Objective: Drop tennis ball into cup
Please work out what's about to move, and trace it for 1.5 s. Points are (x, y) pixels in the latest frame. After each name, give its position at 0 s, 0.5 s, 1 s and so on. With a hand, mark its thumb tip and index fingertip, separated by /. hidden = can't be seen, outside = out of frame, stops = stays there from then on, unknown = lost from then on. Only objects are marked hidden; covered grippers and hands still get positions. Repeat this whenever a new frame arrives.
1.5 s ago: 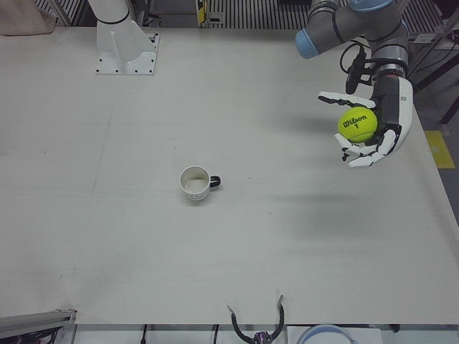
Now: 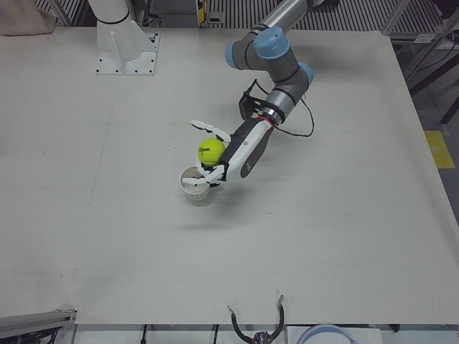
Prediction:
yellow tennis ball: (212, 152) (206, 159) (201, 170) (196, 182)
five-fingered robot hand: (191, 123)/(183, 180) (187, 132)/(179, 188) (179, 139)/(171, 197) (172, 145)/(164, 206)

